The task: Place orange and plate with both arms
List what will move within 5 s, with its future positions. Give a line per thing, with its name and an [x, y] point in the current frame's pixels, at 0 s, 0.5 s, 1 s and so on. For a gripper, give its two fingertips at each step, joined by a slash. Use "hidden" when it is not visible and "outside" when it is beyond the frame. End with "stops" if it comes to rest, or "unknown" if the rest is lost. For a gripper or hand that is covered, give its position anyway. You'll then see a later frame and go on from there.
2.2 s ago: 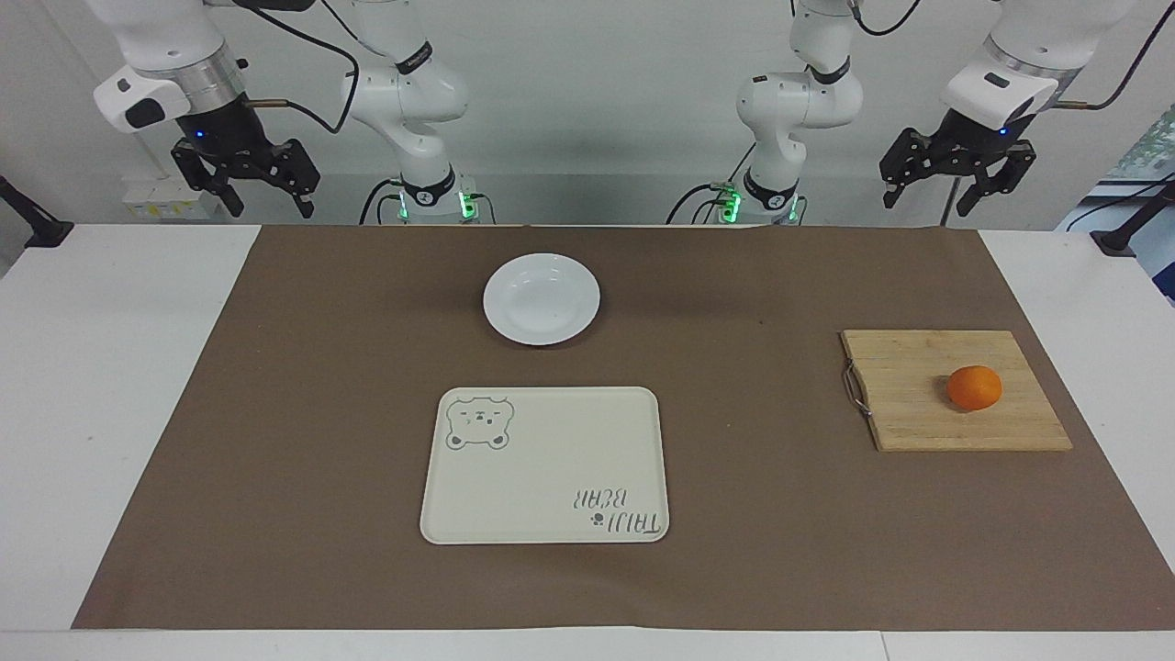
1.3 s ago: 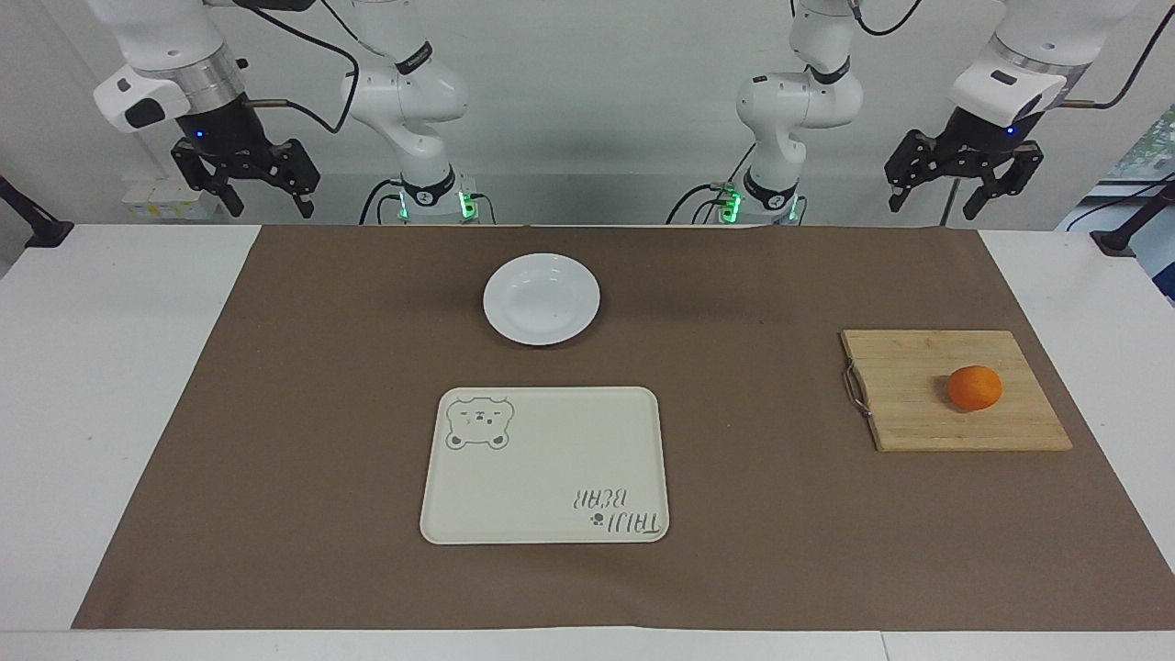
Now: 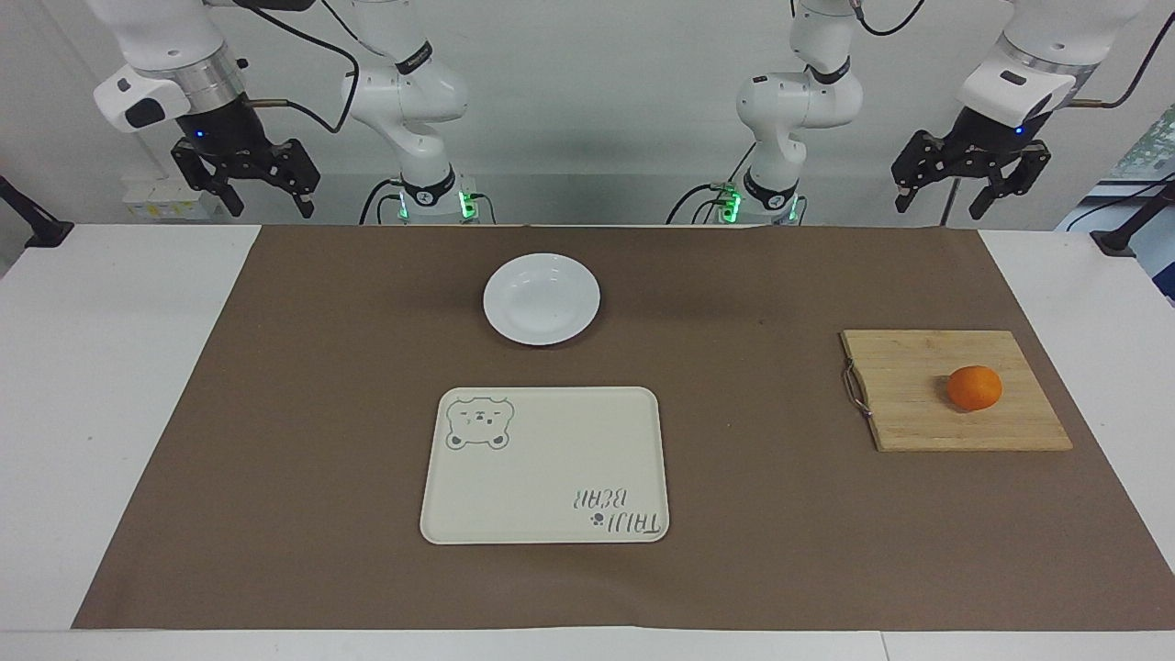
orange: [975, 387] [975, 387] [975, 387] [975, 387] [975, 387] [975, 387] [975, 387] [963, 387] [887, 378] [707, 351] [571, 289]
robot's left gripper: [902, 209]/[971, 214] [909, 212]/[979, 217] [909, 219]/[978, 225] [922, 267]/[989, 275] [950, 310]/[1015, 321] [972, 350]/[1034, 361] [955, 384]/[1009, 396] [953, 388]/[993, 397] [880, 375]/[919, 388] [686, 349]/[723, 363] [545, 286]/[580, 297]

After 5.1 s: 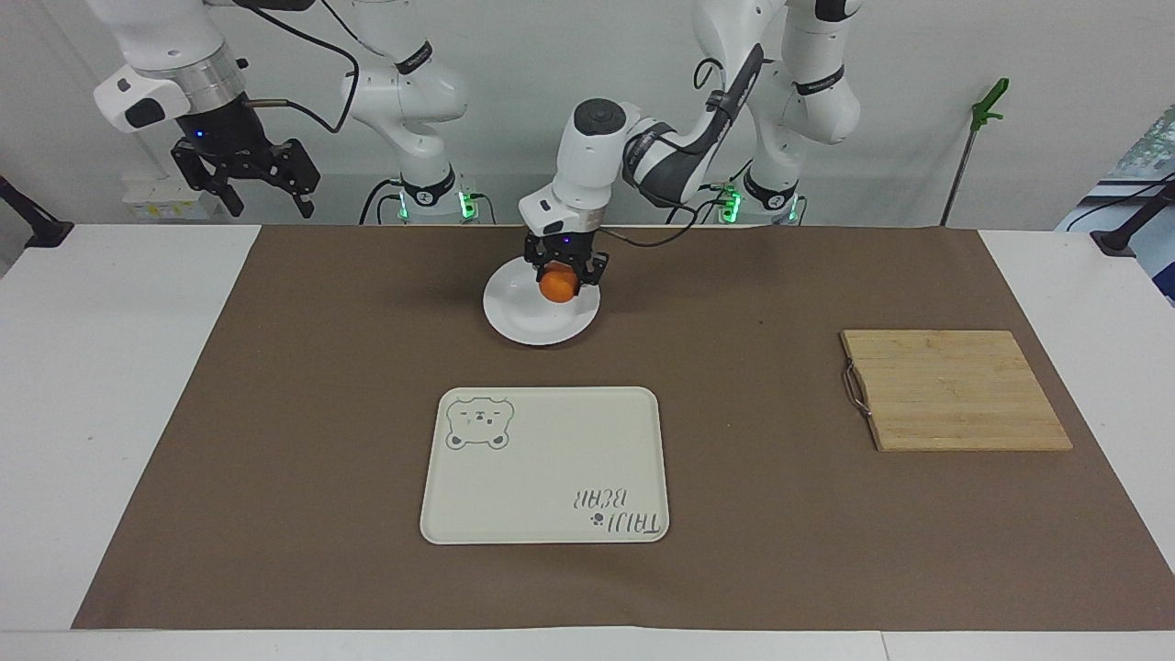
robot's left gripper: [537, 281]/[571, 294] [518, 287]/[554, 301] [554, 290]/[602, 305] [712, 283]/[770, 298] [851, 235]/[919, 249] [859, 229]/[929, 243] [851, 217]/[919, 231] stops
robot's right gripper: [241, 212]/[307, 214] [241, 212]/[307, 214] [241, 212]/[307, 214] [241, 212]/[307, 214] [241, 212]/[307, 214] [241, 212]/[307, 214] [241, 212]/[307, 214] [241, 213]/[306, 214] [320, 240]/[374, 230] [370, 268]/[413, 246] [420, 304]/[455, 281]

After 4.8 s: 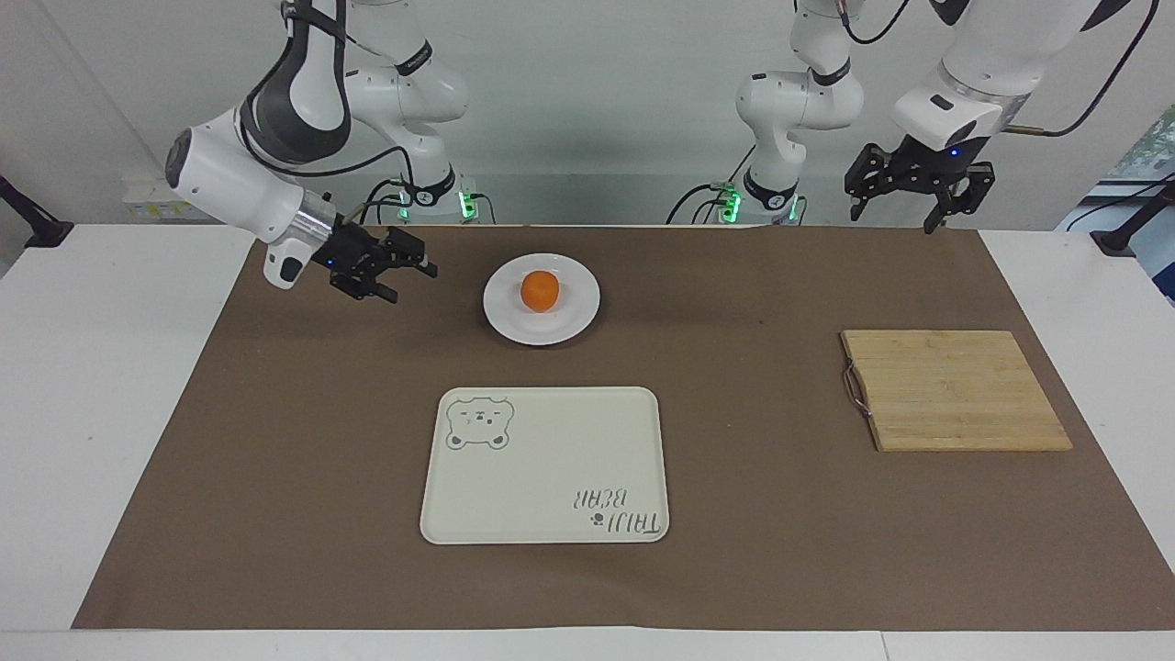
orange: [540, 290] [540, 290] [540, 290] [540, 290] [541, 290] [556, 296] [567, 312] [564, 316] [562, 325] [557, 381] [562, 430]
white plate: [542, 299] [542, 299] [542, 299] [542, 299] [543, 299] [551, 297] [553, 297] [553, 299] [553, 306] [553, 358] [556, 406]
robot's right gripper: [399, 298]/[436, 274] [440, 311]/[471, 288] [473, 325]/[498, 303] [487, 322]/[511, 302] [496, 316]/[519, 296] [510, 310]/[514, 307] [511, 310]/[512, 309] [508, 315]/[509, 313] [505, 323]/[506, 322] [496, 367]/[497, 366] [496, 430]/[497, 429]

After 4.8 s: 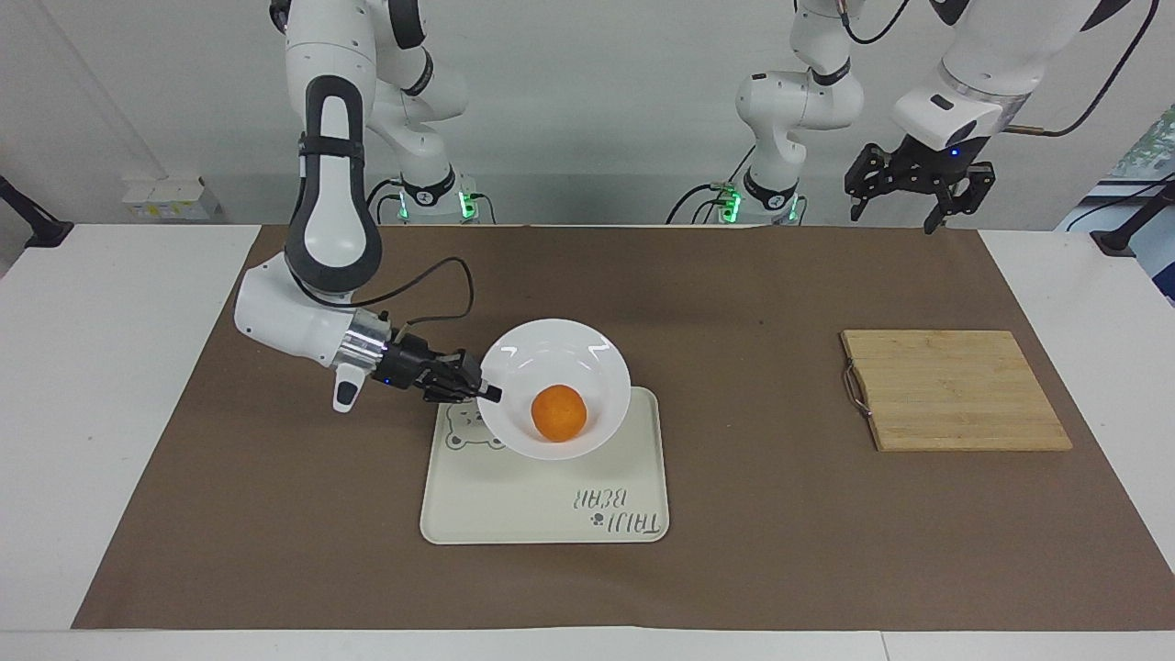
orange: [558, 413] [565, 447] [577, 468] [592, 449] stops
white plate: [554, 389] [558, 423] [560, 451] stops
robot's right gripper: [498, 396]/[499, 396] [496, 450]/[497, 449] [505, 456]/[507, 456] [507, 459]/[509, 459] [486, 470]/[505, 462] [428, 468]/[471, 459] [368, 421]/[424, 413] [312, 351]/[374, 348] [269, 281]/[333, 281] [251, 232]/[313, 236] [245, 201]/[308, 205]

